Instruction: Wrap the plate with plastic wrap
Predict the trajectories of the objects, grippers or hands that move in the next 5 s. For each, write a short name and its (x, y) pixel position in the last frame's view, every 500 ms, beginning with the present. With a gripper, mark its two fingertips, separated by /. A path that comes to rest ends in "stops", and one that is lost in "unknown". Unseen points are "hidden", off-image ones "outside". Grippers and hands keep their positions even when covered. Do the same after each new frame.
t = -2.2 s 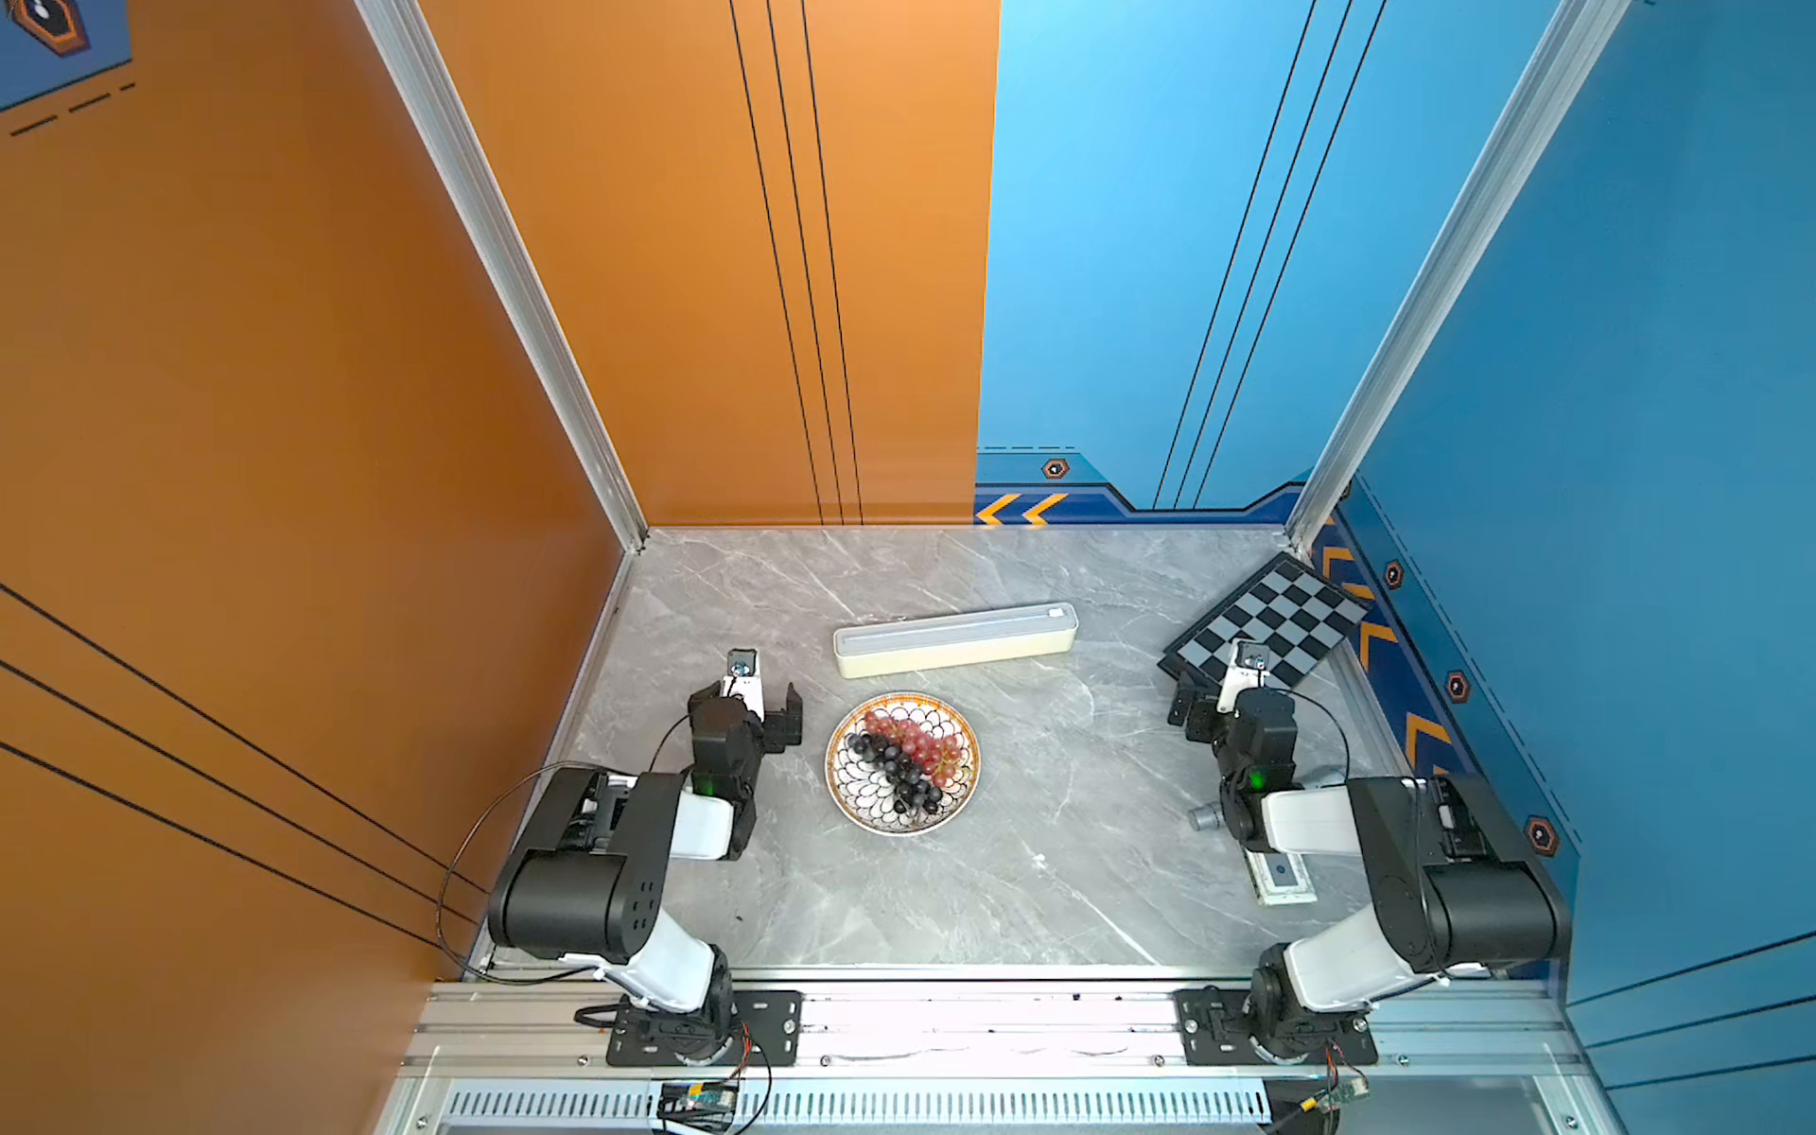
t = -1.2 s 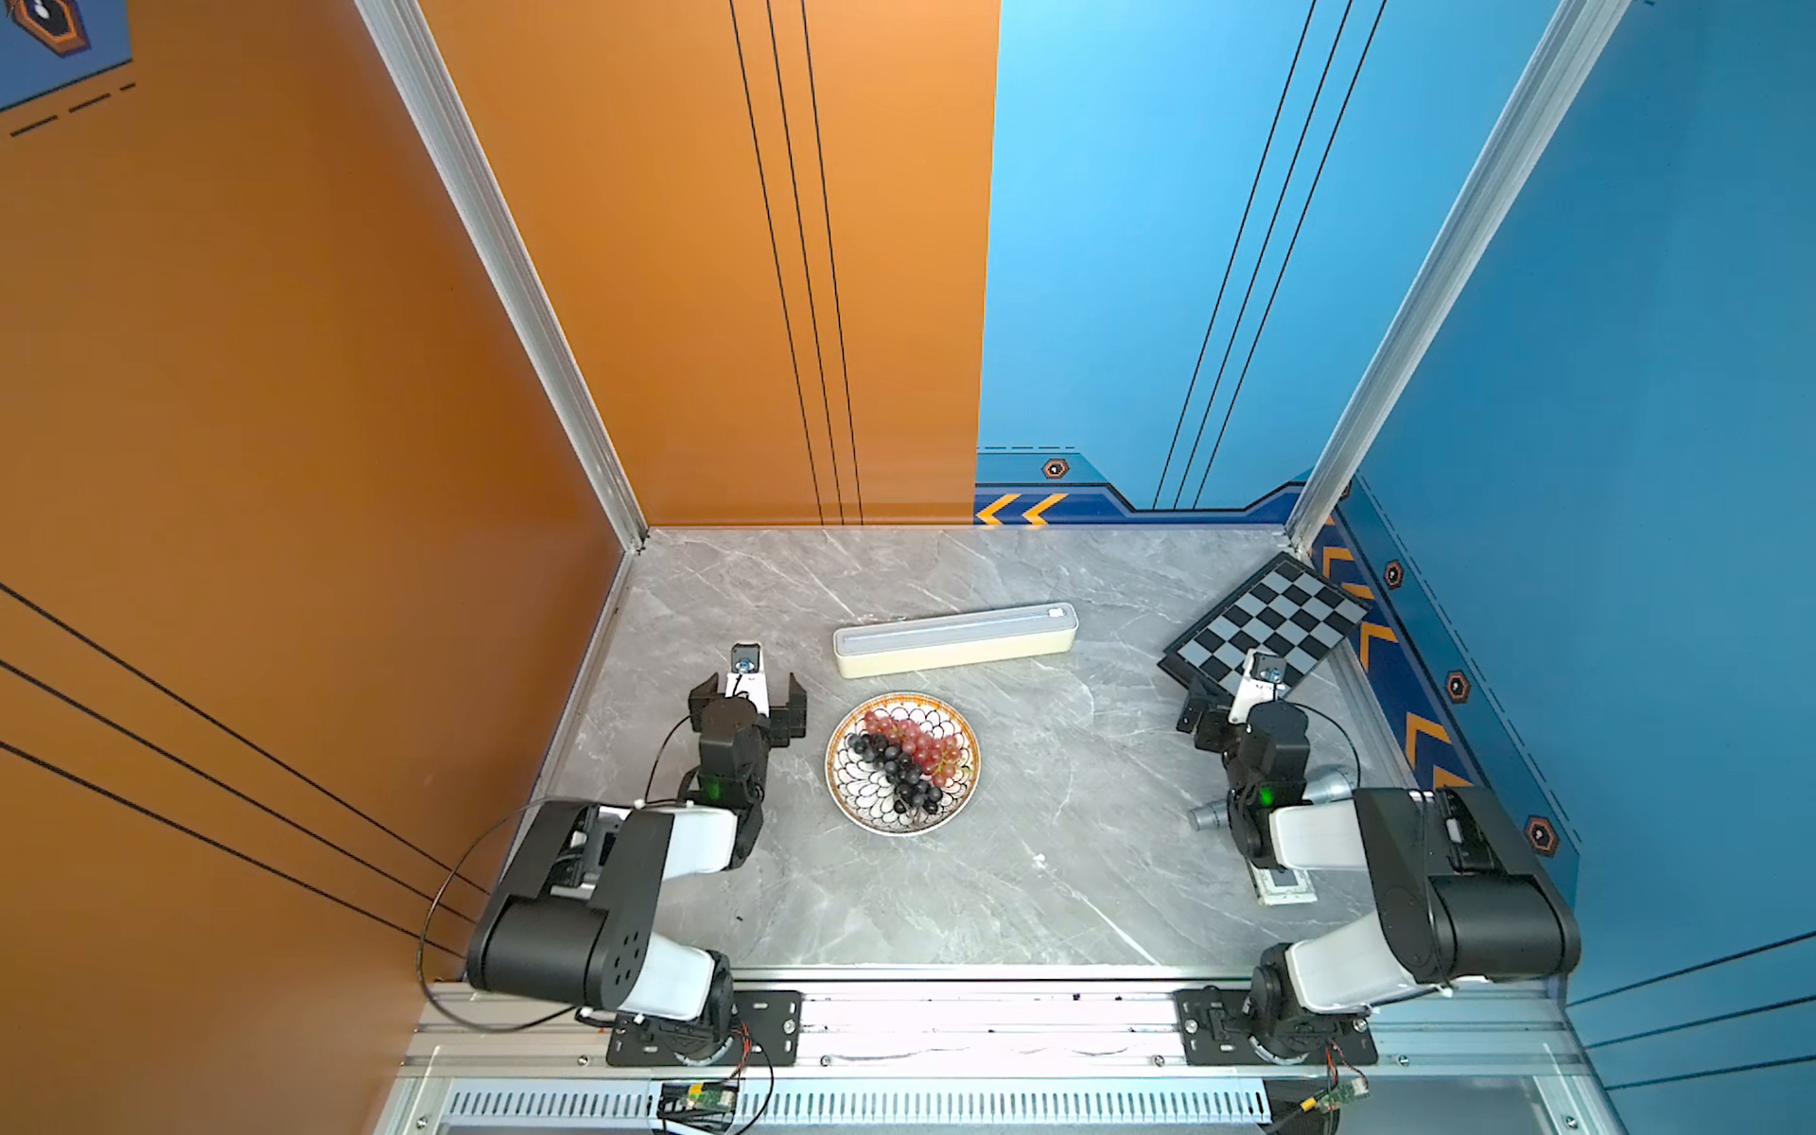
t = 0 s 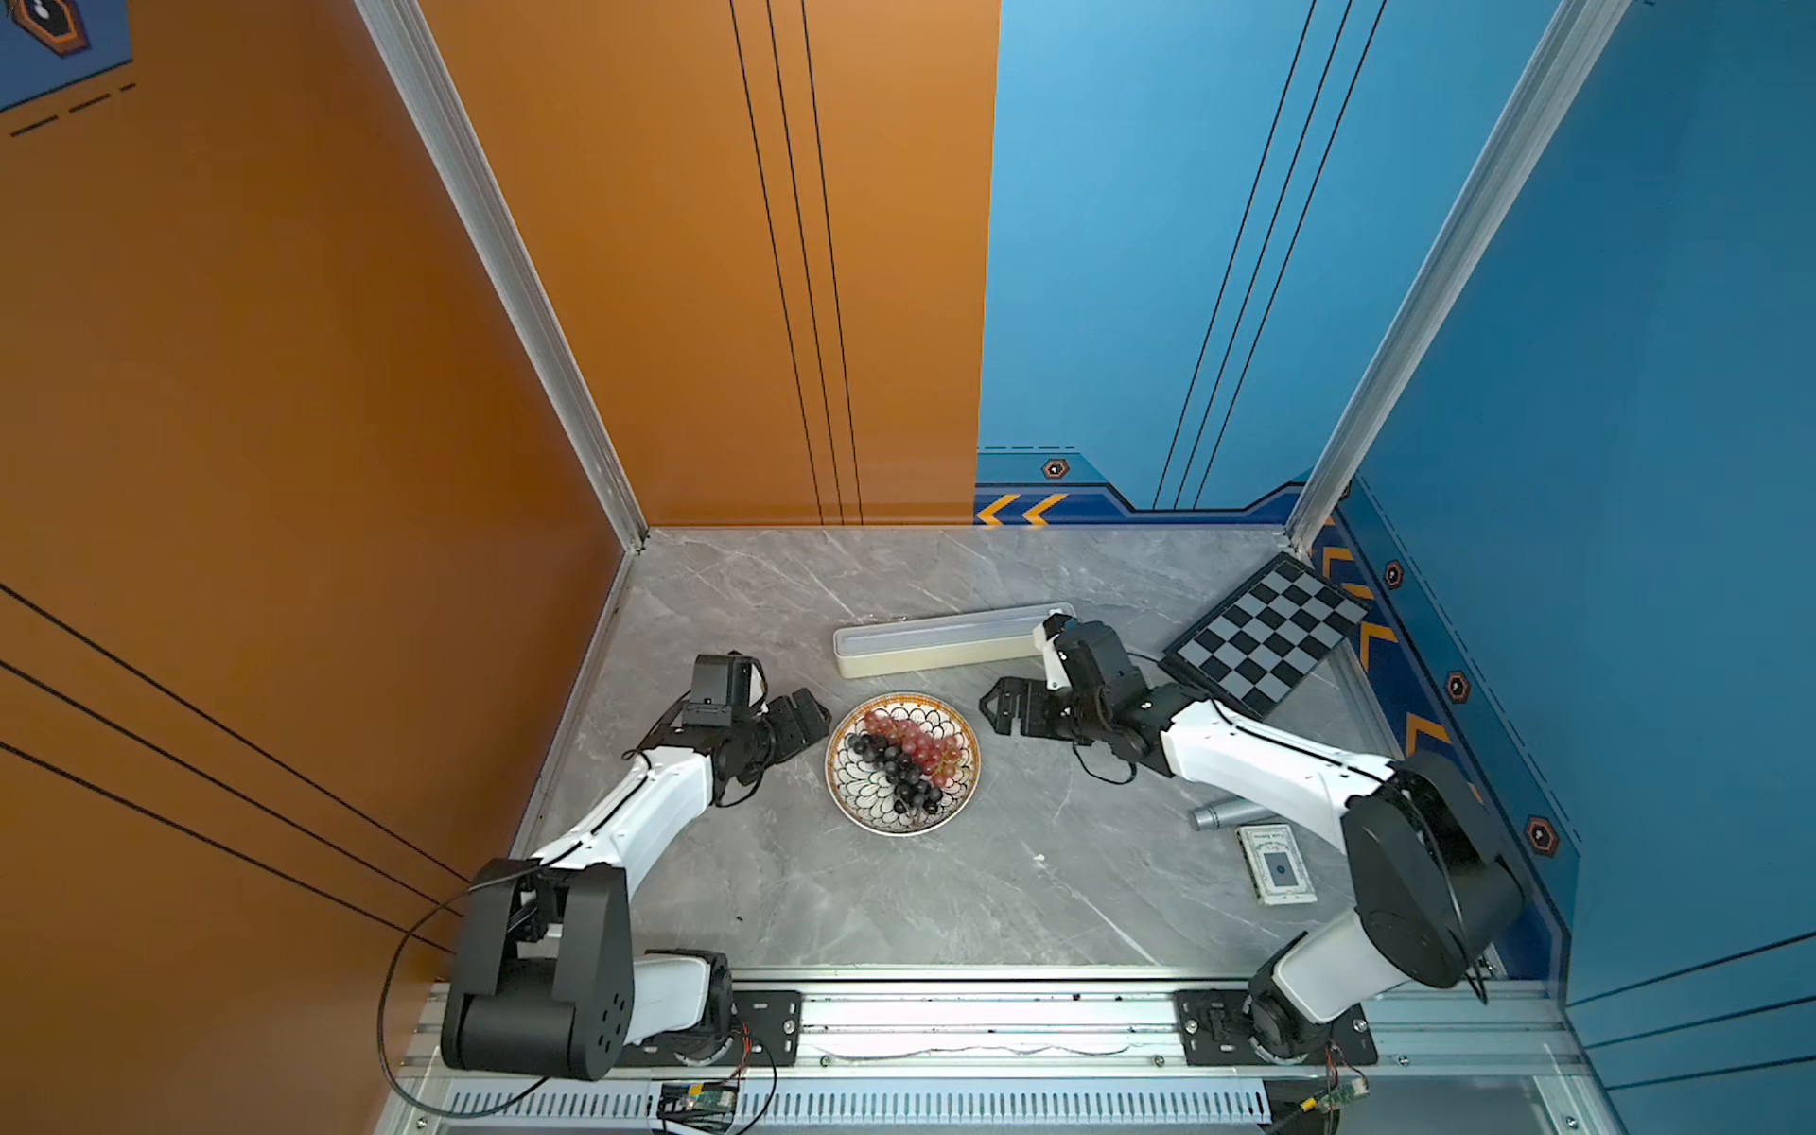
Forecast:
patterned plate of grapes: (902, 763) (907, 763) (923, 761) (968, 749) stops
robot's left gripper: (779, 748)/(829, 717) (818, 761)/(862, 726) (865, 770)/(912, 737) (919, 745)/(968, 717) (898, 729)/(946, 700) (834, 680)/(885, 651) (804, 620)/(851, 593) (822, 612)/(865, 585) (843, 617)/(875, 597) (866, 614)/(882, 605) (873, 605)/(873, 605)
robot's right gripper: (983, 705)/(1041, 711) (930, 714)/(977, 735) (935, 709)/(980, 733) (987, 714)/(1033, 743) (1004, 711)/(1051, 739) (1039, 677)/(1091, 698) (1079, 608)/(1133, 626) (1044, 603)/(1091, 623) stops

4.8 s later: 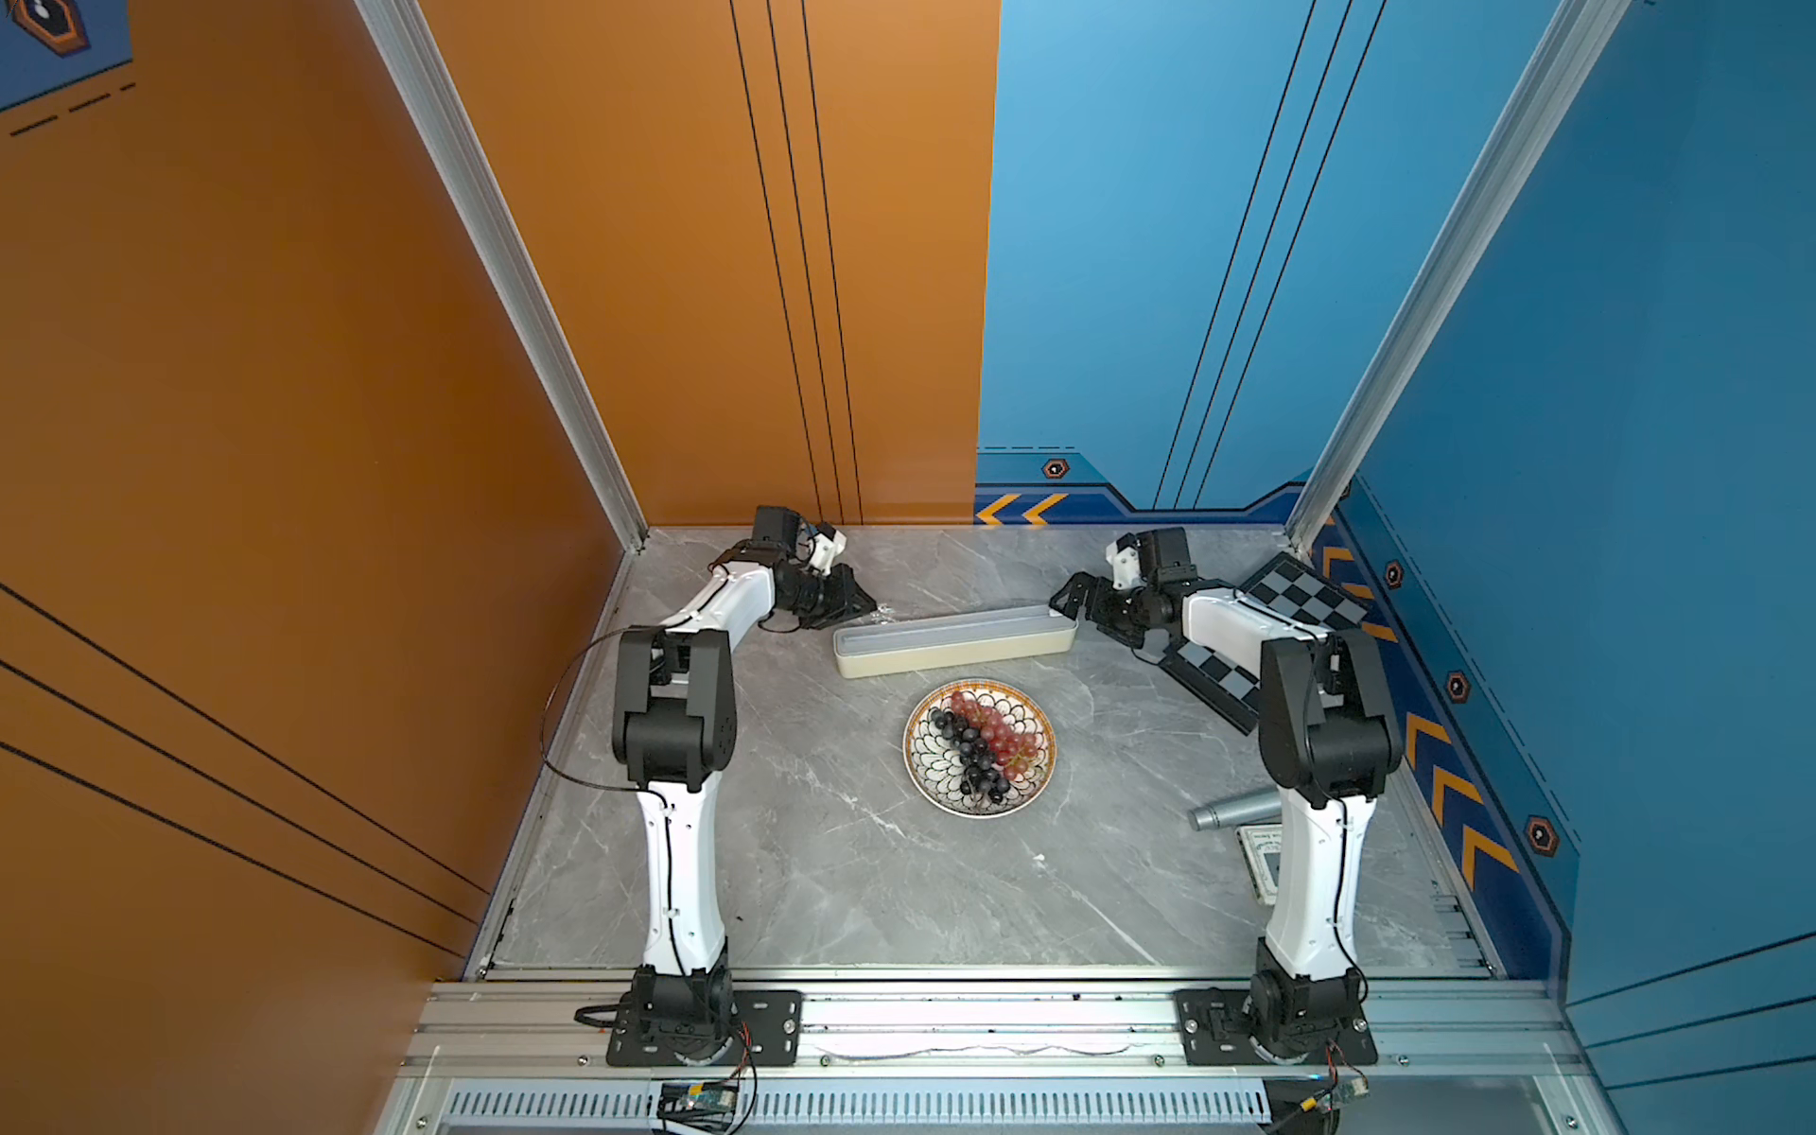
robot's right gripper: (1053, 602)/(1098, 624) (1054, 584)/(1102, 593) (1031, 573)/(1069, 583) (1018, 605)/(1053, 618) (1024, 599)/(1060, 611) (1011, 609)/(1040, 621) (1007, 600)/(1026, 609) (1025, 603)/(1031, 605) (1036, 589)/(1037, 589) (1042, 577)/(1043, 578) (1045, 569)/(1046, 569)

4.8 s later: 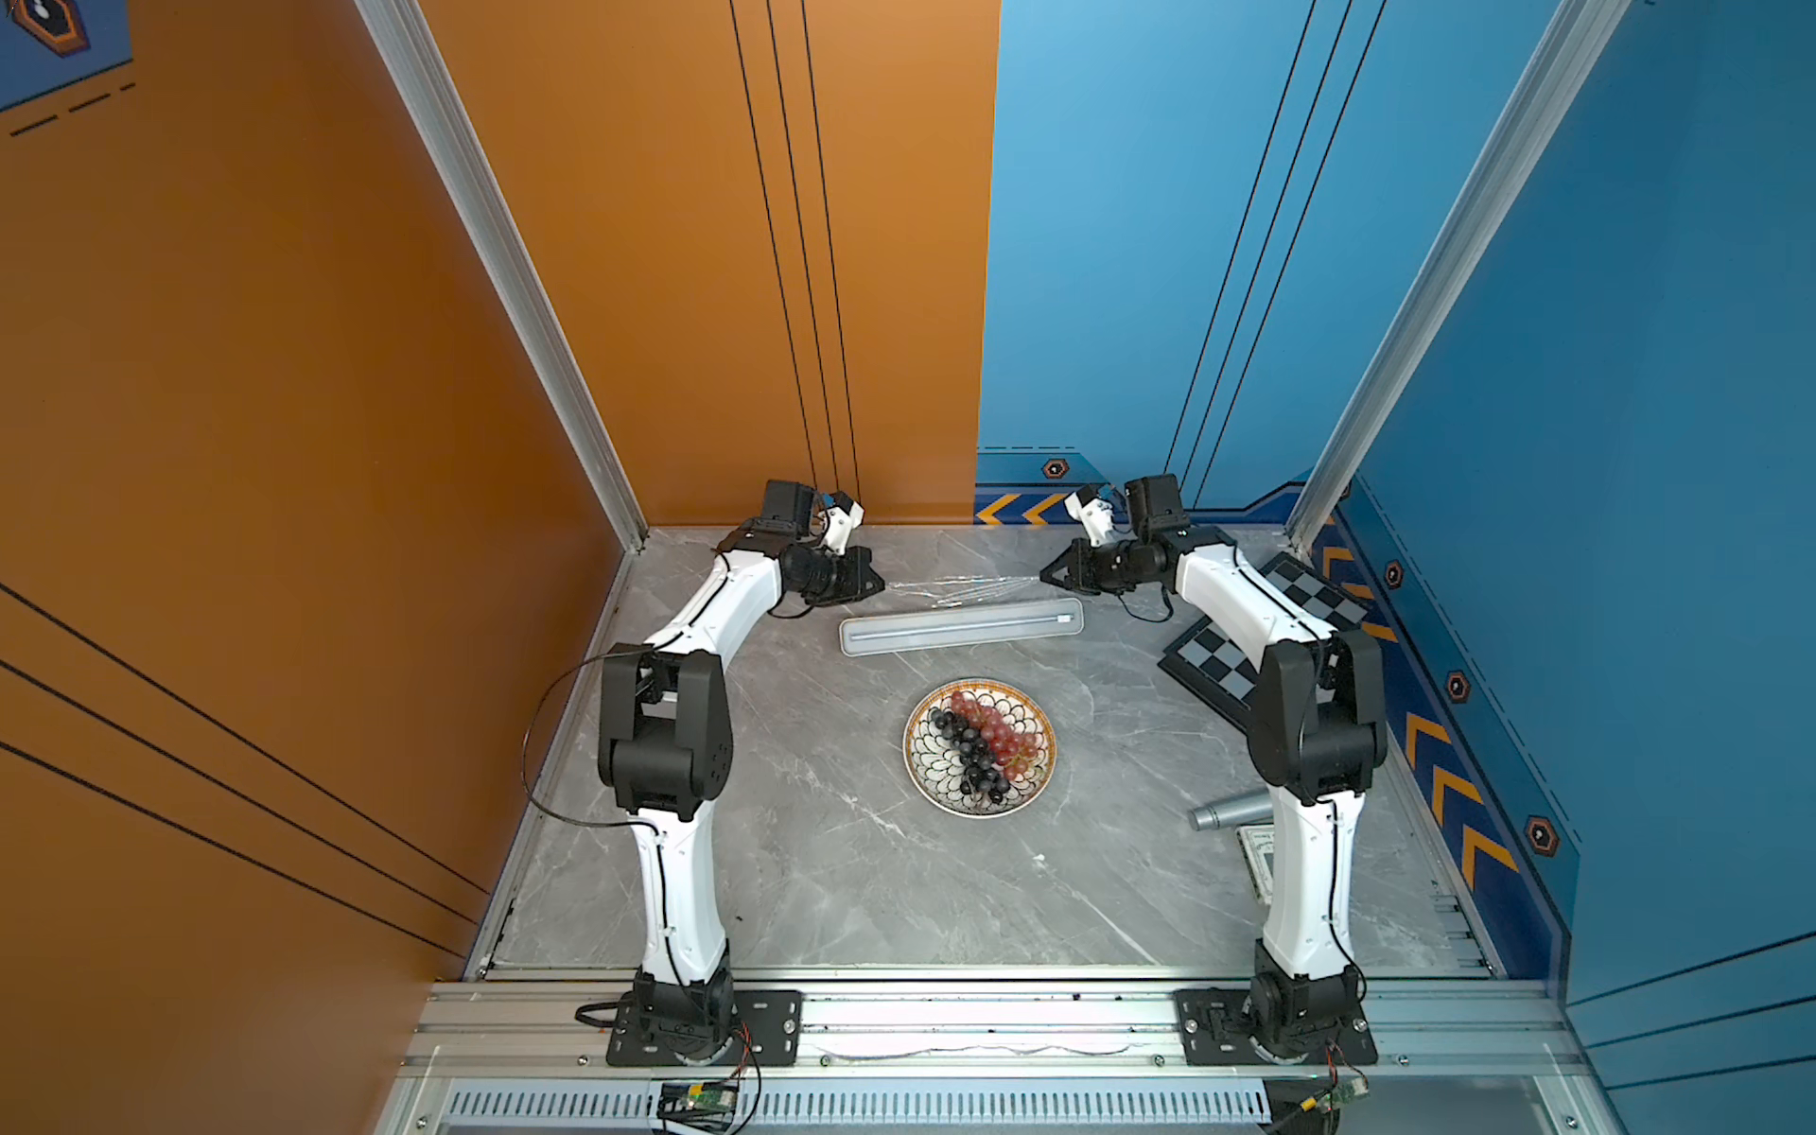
robot's left gripper: (882, 584)/(882, 584) (883, 574)/(883, 574) (886, 566)/(886, 566) (891, 567)/(892, 567) (889, 560)/(890, 560) (888, 557)/(889, 557) (888, 548)/(888, 548) (889, 536)/(890, 536) (887, 519)/(887, 519) (887, 517)/(887, 517) (886, 501)/(886, 501)
robot's right gripper: (1043, 575)/(1044, 575) (1049, 559)/(1050, 559) (1051, 560)/(1052, 560) (1059, 545)/(1059, 545) (1061, 543)/(1062, 543) (1064, 535)/(1064, 535) (1067, 529)/(1068, 529) (1070, 519)/(1071, 519) (1067, 505)/(1068, 505) (1069, 495)/(1070, 496) (1071, 479)/(1072, 480)

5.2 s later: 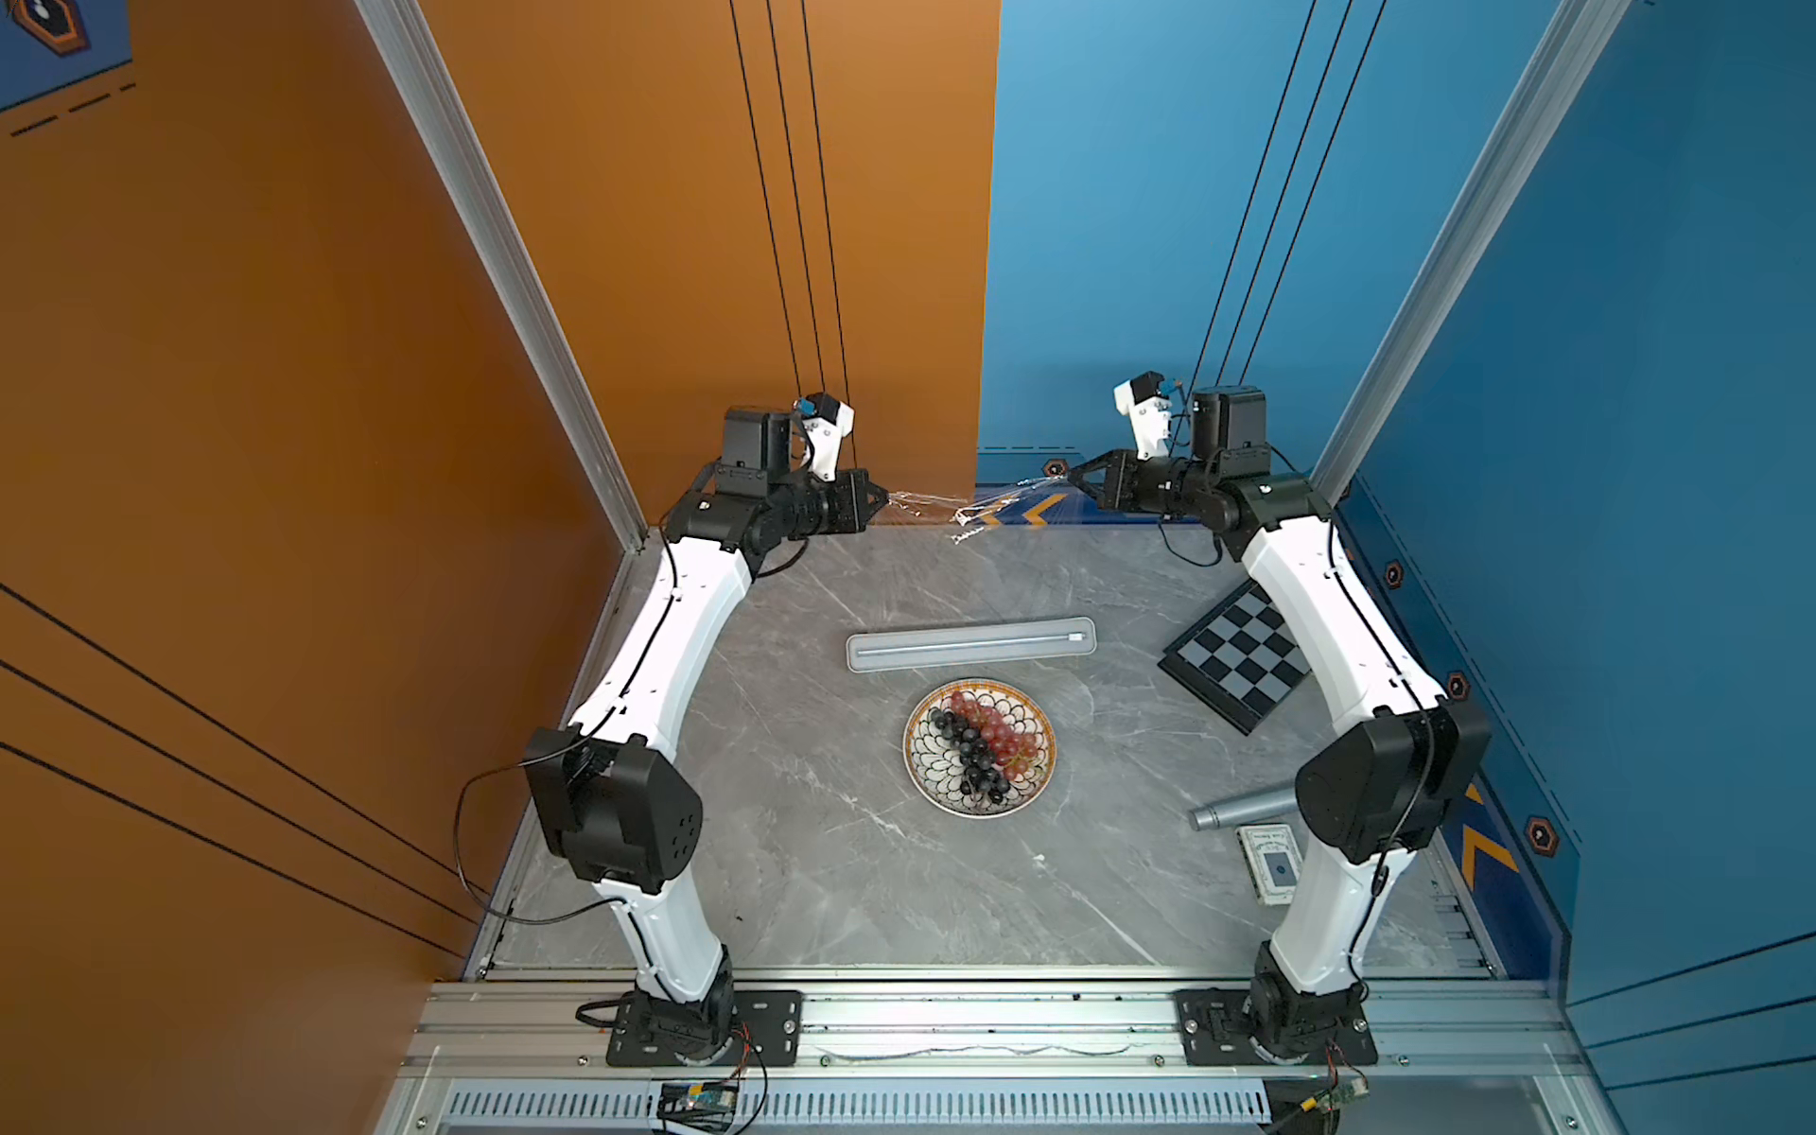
clear plastic wrap sheet: (976, 559) (973, 548) (974, 543) (976, 538) (977, 553) (982, 596) (990, 630) (990, 670) (987, 704) (985, 718) (984, 731)
robot's left gripper: (885, 496)/(886, 496) (884, 471)/(884, 471) (884, 458)/(884, 458) (884, 455)/(885, 455) (891, 495)/(892, 495) (894, 587)/(894, 587) (907, 654)/(907, 654) (910, 725)/(911, 725) (911, 791)/(911, 791) (914, 805)/(915, 805) (910, 822)/(911, 822)
robot's right gripper: (1072, 474)/(1073, 474) (1076, 453)/(1077, 453) (1081, 438)/(1082, 438) (1081, 439)/(1082, 440) (1082, 482)/(1084, 482) (1095, 574)/(1096, 574) (1104, 625)/(1105, 625) (1103, 685)/(1105, 685) (1097, 747)/(1099, 747) (1099, 776)/(1100, 777) (1098, 798)/(1100, 799)

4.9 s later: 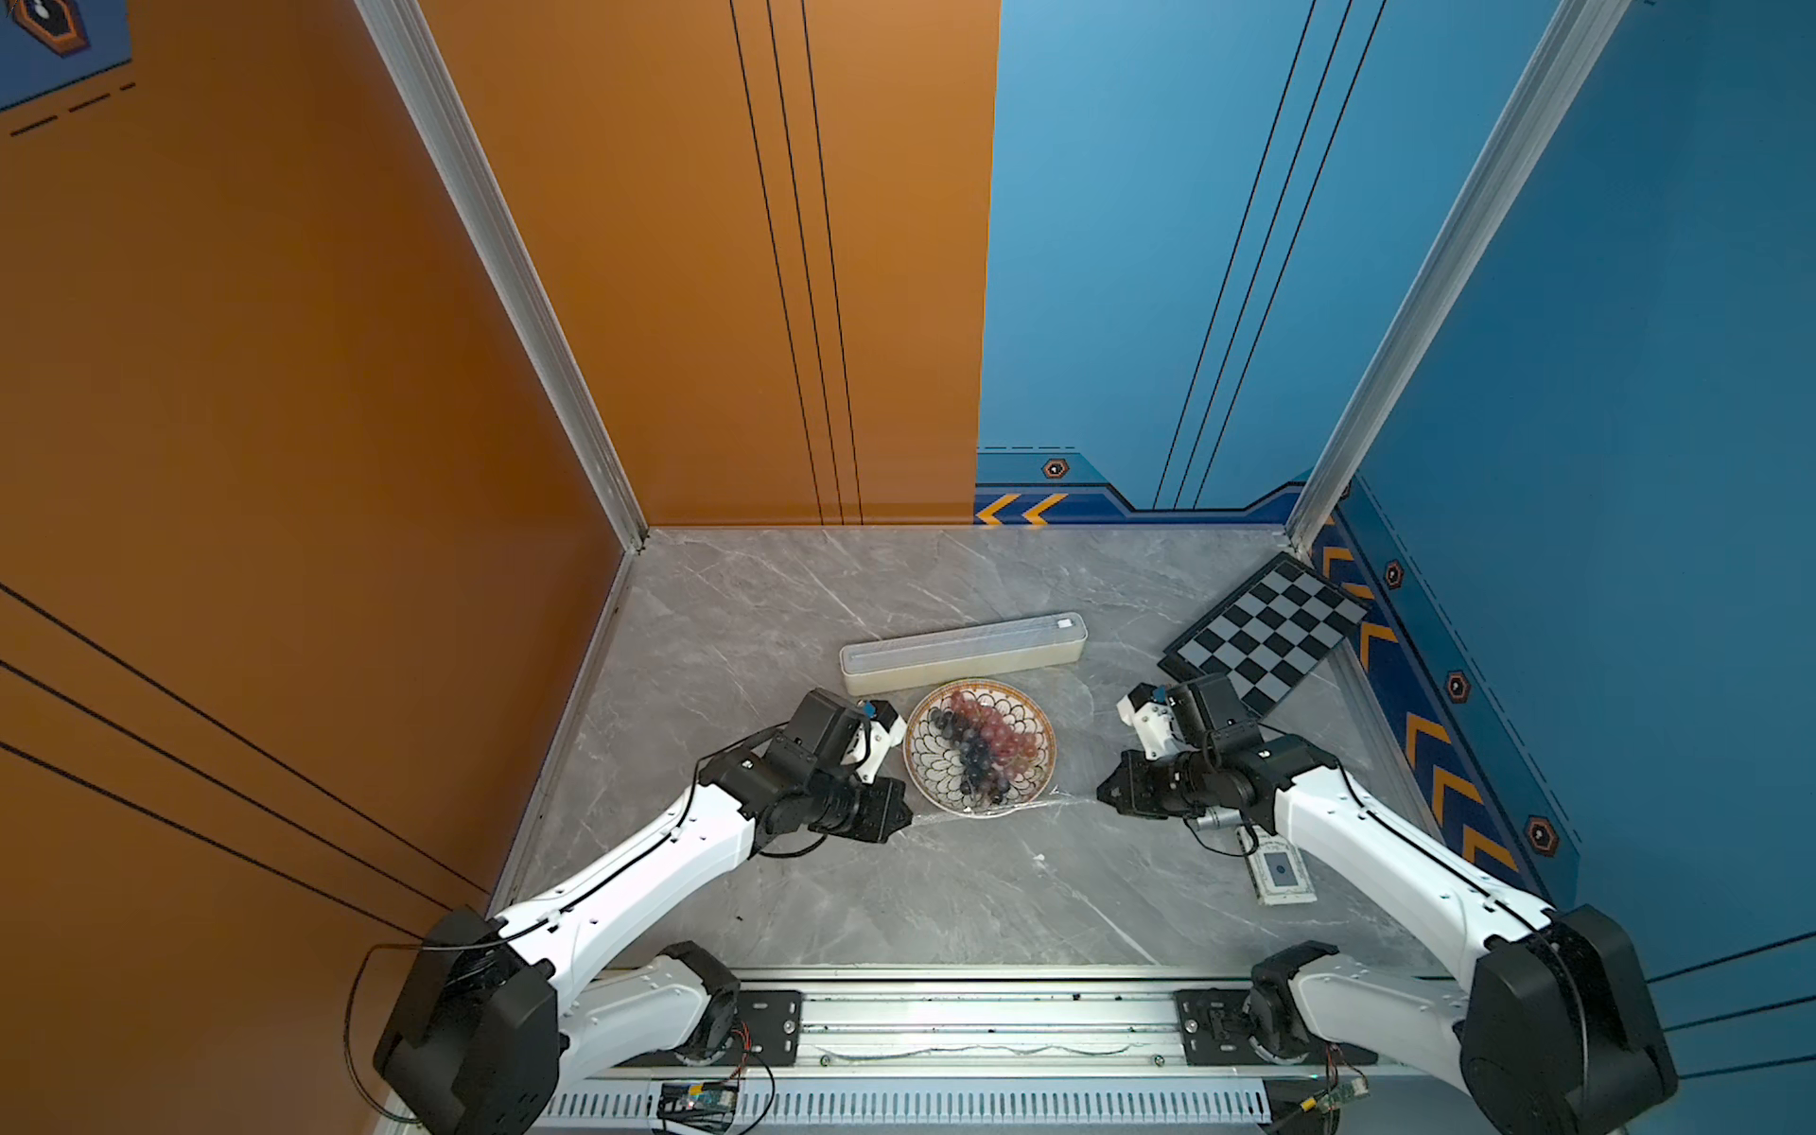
robot's left gripper: (909, 820)/(910, 820) (912, 835)/(913, 835) (910, 845)/(911, 845) (910, 836)/(911, 836) (913, 805)/(913, 805) (916, 795)/(917, 795) (891, 777)/(908, 776) (859, 774)/(902, 751) (903, 797)/(940, 754) (914, 789)/(948, 745) (924, 772)/(959, 730)
robot's right gripper: (1099, 795)/(1101, 795) (1094, 811)/(1095, 811) (1090, 813)/(1092, 813) (1082, 803)/(1084, 803) (1073, 785)/(1074, 785) (1056, 766)/(1058, 767) (1052, 762)/(1069, 767) (1070, 745)/(1117, 775) (1018, 751)/(1056, 795) (1007, 728)/(1043, 771) (997, 716)/(1031, 759)

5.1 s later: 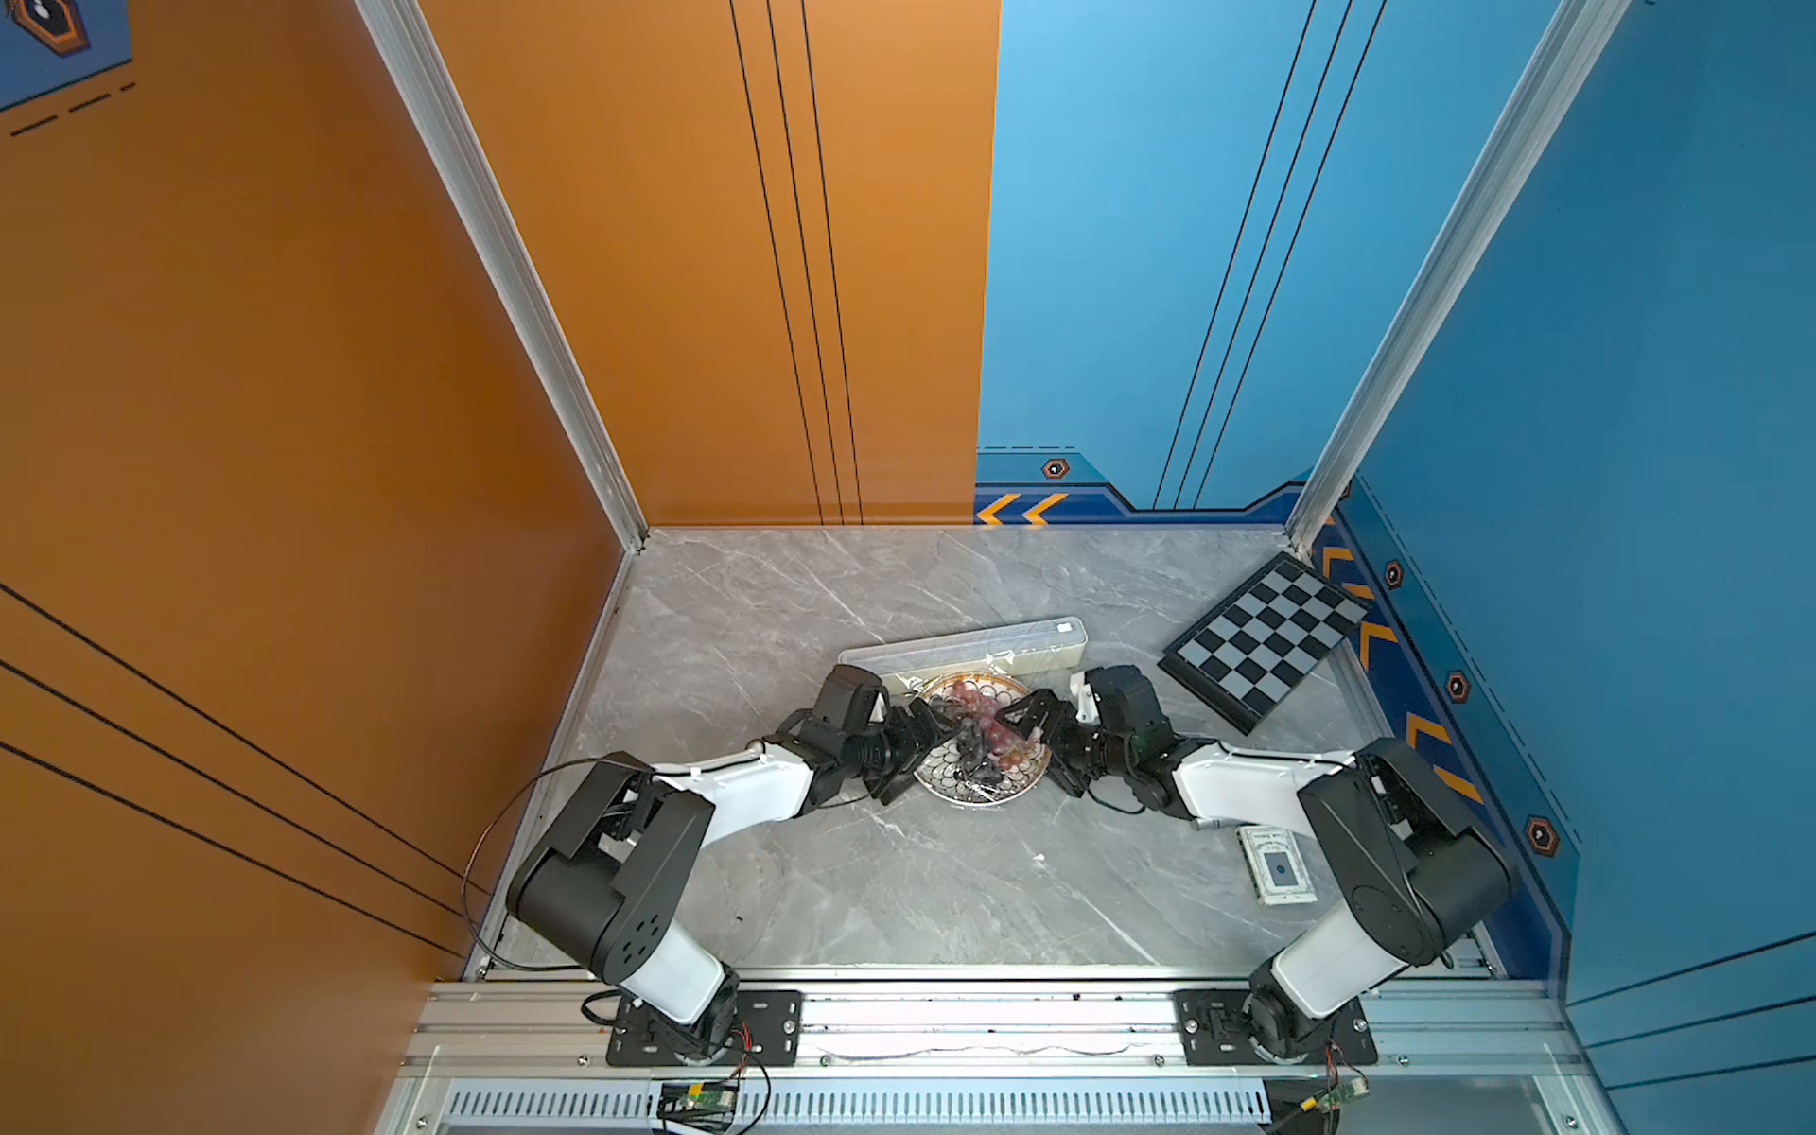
robot's left gripper: (924, 772)/(959, 730) (873, 768)/(920, 729) (883, 731)/(931, 697) (912, 745)/(959, 712) (920, 758)/(970, 725) (875, 739)/(928, 705) (793, 713)/(839, 674) (811, 687)/(840, 658) (829, 673)/(847, 650) stops
robot's right gripper: (997, 717)/(1031, 759) (1044, 716)/(1089, 752) (1014, 693)/(1059, 725) (997, 694)/(1040, 727) (1003, 717)/(1048, 750) (1081, 691)/(1129, 721) (1135, 622)/(1182, 612) (1094, 627)/(1118, 591) (1072, 650)/(1079, 613) stops

